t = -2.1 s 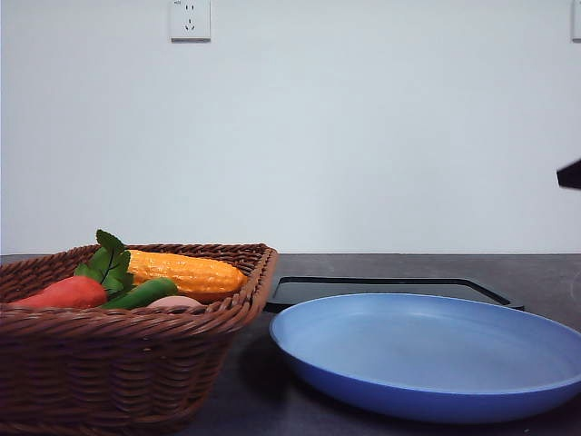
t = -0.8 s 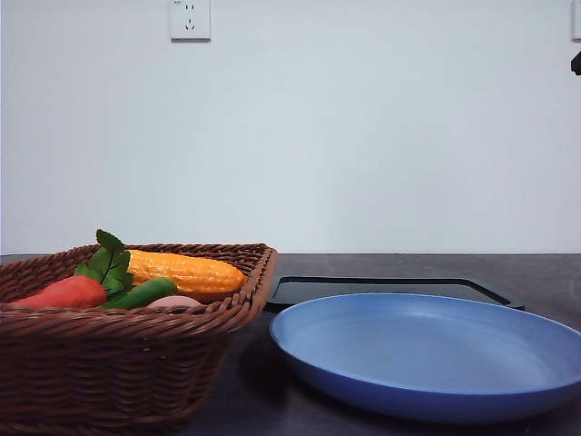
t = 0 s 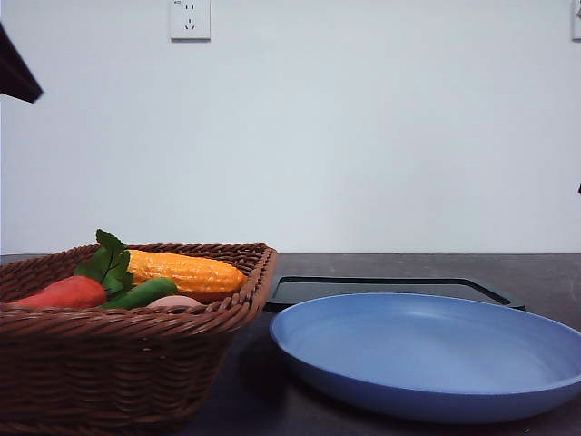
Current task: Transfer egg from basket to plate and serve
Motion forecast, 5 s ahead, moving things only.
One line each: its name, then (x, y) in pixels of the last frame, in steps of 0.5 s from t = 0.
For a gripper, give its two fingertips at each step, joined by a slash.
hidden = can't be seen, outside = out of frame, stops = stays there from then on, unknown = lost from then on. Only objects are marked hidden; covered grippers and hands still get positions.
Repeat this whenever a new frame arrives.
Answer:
brown egg: (175, 320) (175, 320) (175, 320) (175, 320) (175, 320) (175, 320) (174, 320) (170, 319) (186, 250) (239, 129) (318, 104)
blue plate: (431, 357) (431, 357) (430, 357) (430, 356) (465, 340) (493, 287) (498, 276) (498, 276) (478, 262) (439, 218) (409, 179)
robot's left gripper: (37, 94)/(37, 94) (84, 94)/(89, 88) (73, 106)/(100, 75) (70, 110)/(103, 71) (125, 135)/(164, 83) (158, 237)/(213, 215) (156, 340)/(216, 331) (165, 353)/(201, 349) (150, 334)/(170, 333) (245, 103)/(262, 95) (354, 87)/(375, 74)
robot's right gripper: (571, 191)/outside (544, 255)/outside (517, 329)/(544, 342) (527, 349)/(527, 349) (575, 295)/(575, 295) outside outside outside outside (546, 208)/(546, 208) (507, 184)/(507, 184)

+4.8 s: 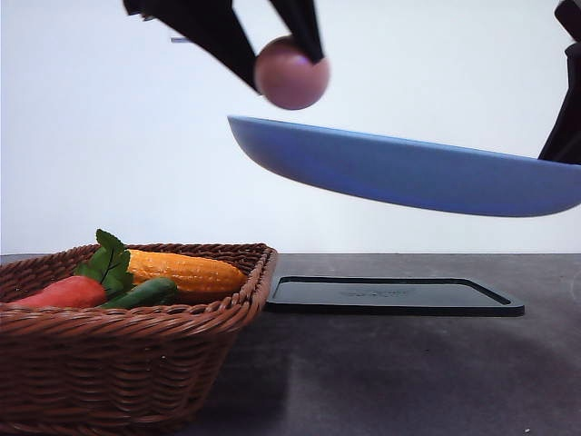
brown egg: (291, 74) (348, 138) (384, 173) (415, 191) (412, 214) (371, 244) (347, 260) (333, 269) stops
blue plate: (418, 169) (400, 191) (400, 212) (404, 221) (391, 228) (370, 247) (376, 263) (382, 276) (386, 279) stops
robot's left gripper: (292, 78)/(310, 66) (373, 128)/(396, 117) (364, 173)/(428, 150) (320, 95)/(377, 64) outside outside outside outside outside outside outside
robot's right gripper: (525, 187)/(525, 187) (503, 190)/(503, 190) (509, 197)/(509, 197) (510, 234)/(510, 234) (480, 214)/(480, 214) (433, 240)/(433, 240) (432, 265)/(432, 265) (446, 272)/(447, 273) (453, 276)/(472, 283) (464, 158)/(469, 159) (438, 61)/(438, 61)

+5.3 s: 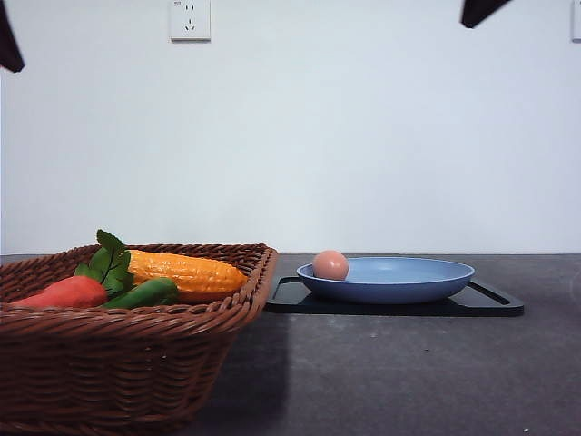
robot's left gripper: (17, 65)/(17, 65) (6, 78)/(6, 78) (16, 77)/(16, 77) (16, 76)/(16, 76) outside outside outside stops
robot's right gripper: (459, 23)/(459, 23) (514, 69)/(514, 69) (517, 81)/(517, 81) (517, 81)/(517, 81) (517, 81)/(517, 81) (517, 79)/(517, 79) (517, 79)/(517, 79) (517, 79)/(517, 79) (552, 73)/(552, 73) outside outside

